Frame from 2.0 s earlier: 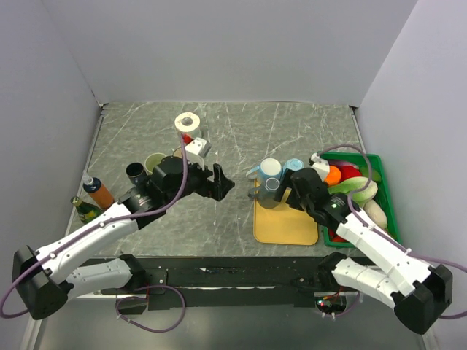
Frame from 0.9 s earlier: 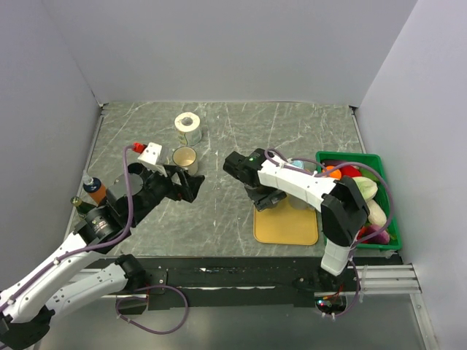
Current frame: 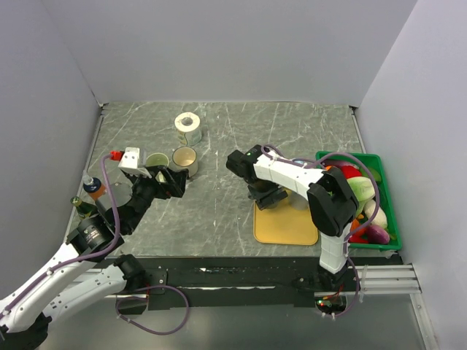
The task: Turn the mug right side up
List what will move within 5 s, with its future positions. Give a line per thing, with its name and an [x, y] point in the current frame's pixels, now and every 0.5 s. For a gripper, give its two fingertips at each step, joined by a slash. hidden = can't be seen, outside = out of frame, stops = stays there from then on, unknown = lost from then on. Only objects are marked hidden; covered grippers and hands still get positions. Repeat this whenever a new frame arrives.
dark grey mug: [269, 193] [275, 199] [277, 200] [277, 201] [275, 200] [264, 185] [254, 167] [248, 161] stops
robot's left gripper: [161, 166]/[187, 169] [161, 166]/[187, 168] [161, 166]/[187, 168] [161, 166]/[187, 168] [161, 167]/[187, 169] [173, 170]/[198, 173] [212, 176]/[226, 187] [234, 180]/[236, 192] [240, 183]/[238, 189] [243, 185]/[242, 186] [239, 182]/[239, 183]
robot's right gripper: [258, 189]/[267, 207] [265, 200]/[271, 212] [267, 200]/[272, 210] [267, 202]/[271, 208] [267, 203]/[269, 205] [259, 198]/[261, 200] [250, 179]/[252, 179] [245, 179]/[246, 179] [243, 179]/[244, 178] [245, 180]/[245, 179] [242, 178]/[245, 177]

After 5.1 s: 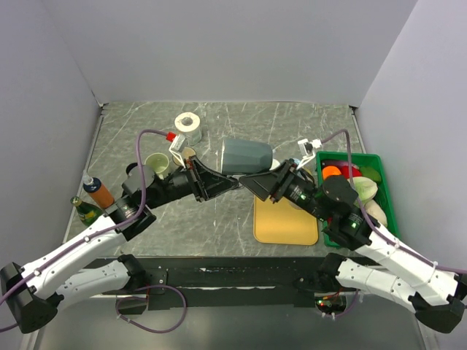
dark grey mug: [247, 157] [229, 159] [219, 159] [215, 156] stops
robot's left gripper: [237, 181]/[238, 181] [219, 176]/[221, 176] [215, 172]/[218, 172] [213, 169]/[216, 169] [208, 166]/[210, 166] [204, 167]/[215, 167] [202, 160]/[224, 161] [194, 170]/[217, 176] [192, 164]/[216, 172] [190, 160]/[214, 168] [190, 160]/[214, 168]
robot's right gripper: [240, 177]/[246, 175] [250, 187]/[270, 192] [263, 191]/[285, 198] [270, 206]/[293, 212] [274, 206]/[297, 213] [274, 207]/[297, 214] [272, 209]/[295, 216] [285, 196]/[310, 203] [293, 193]/[317, 196] [290, 189]/[313, 191] [286, 191]/[308, 196]

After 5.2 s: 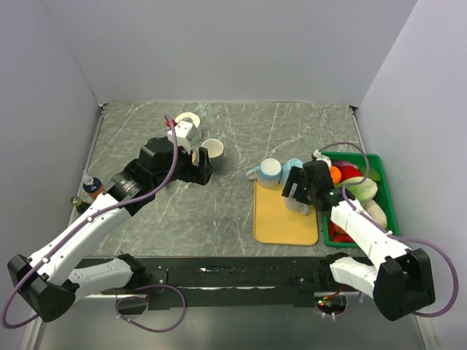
pale grey footed mug: [296, 199] [294, 201] [293, 200] [288, 200] [276, 193] [256, 179] [246, 172] [256, 181] [276, 201] [283, 208] [287, 210]
robot's left gripper: [190, 160]/[214, 168] [190, 160]/[214, 168] [190, 162]/[214, 170] [191, 162]/[215, 170] [200, 166]/[222, 176] [222, 178]/[235, 188] [227, 183]/[238, 187] [225, 185]/[238, 186] [226, 187]/[239, 188] [226, 195]/[241, 195] [221, 195]/[238, 196]
robot's right gripper: [284, 191]/[306, 197] [281, 202]/[297, 207] [286, 204]/[292, 206] [288, 205]/[290, 205] [278, 201]/[280, 202] [263, 185]/[265, 185] [253, 175]/[254, 176] [261, 184]/[263, 185] [277, 201]/[278, 202] [277, 206]/[278, 206] [276, 206]/[277, 206]

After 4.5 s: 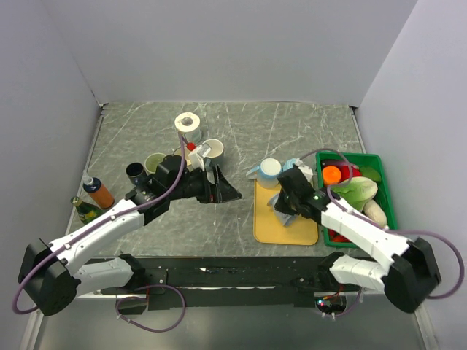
pale grey footed mug: [283, 208] [287, 210] [283, 210] [275, 211] [273, 211] [274, 211] [274, 211] [274, 211] [274, 210] [257, 187] [241, 167]
robot's left gripper: [226, 195]/[241, 196] [221, 195]/[238, 196] [229, 211]/[243, 207] [234, 221]/[246, 211] [248, 225]/[258, 213] [257, 224]/[265, 212] [263, 218]/[266, 214] [266, 219]/[269, 216] [266, 219]/[268, 217] [248, 188]/[249, 187] [232, 184]/[233, 182]
robot's right gripper: [277, 206]/[278, 206] [276, 206]/[277, 206] [265, 203]/[267, 203] [261, 207]/[262, 208] [257, 207]/[261, 208] [262, 203]/[268, 205] [266, 204]/[272, 207] [268, 204]/[274, 207] [269, 204]/[276, 207] [266, 194]/[273, 196] [249, 184]/[260, 179]

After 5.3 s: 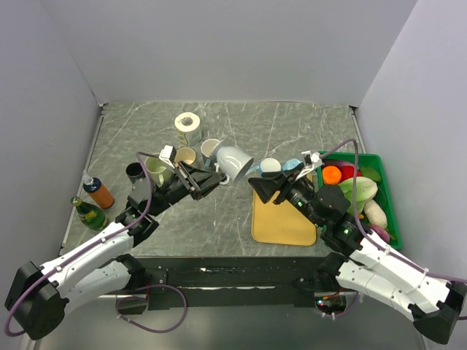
pale grey footed mug: [232, 161] [233, 163] [233, 159] [249, 165] [254, 186] [255, 191] [256, 194] [248, 200] [234, 195] [235, 162] [239, 151]
robot's left gripper: [225, 176]/[225, 174] [226, 177]/[226, 175] [227, 177]/[226, 172] [211, 175]/[224, 179] [225, 201]/[241, 219] [238, 200]/[250, 215] [241, 204]/[247, 210] [238, 207]/[239, 208] [227, 203]/[228, 204] [228, 166]/[229, 167] [237, 159]/[238, 159]
robot's right gripper: [249, 178]/[261, 173] [239, 167]/[247, 164] [245, 160]/[245, 160] [263, 165]/[263, 165] [265, 188]/[265, 188] [264, 192]/[264, 192] [266, 195]/[266, 195] [259, 190]/[268, 190] [269, 189]/[283, 191] [278, 193]/[293, 196] [280, 196]/[296, 199]

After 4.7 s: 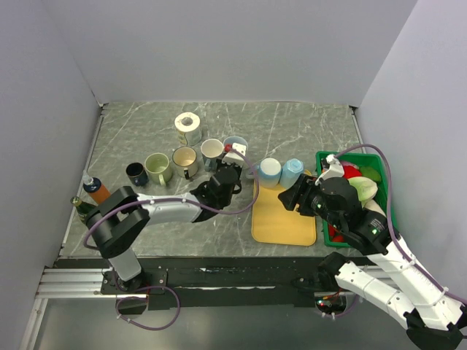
pale grey footed mug: [235, 149] [238, 153] [238, 159] stops
robot's left gripper: [233, 158]/[234, 158] [238, 160]/[239, 160] [236, 167]/[237, 167] [229, 168]/[243, 171] [221, 159]/[246, 164] [212, 167]/[236, 176] [211, 173]/[234, 183] [206, 173]/[230, 181] stops
robot's right gripper: [280, 194]/[295, 197] [280, 196]/[296, 199] [280, 197]/[296, 200] [277, 197]/[297, 202] [279, 194]/[300, 198] [286, 183]/[306, 180] [293, 183]/[309, 175] [294, 181]/[307, 174] [293, 184]/[303, 178] [300, 184]/[305, 181] [300, 184]/[304, 182]

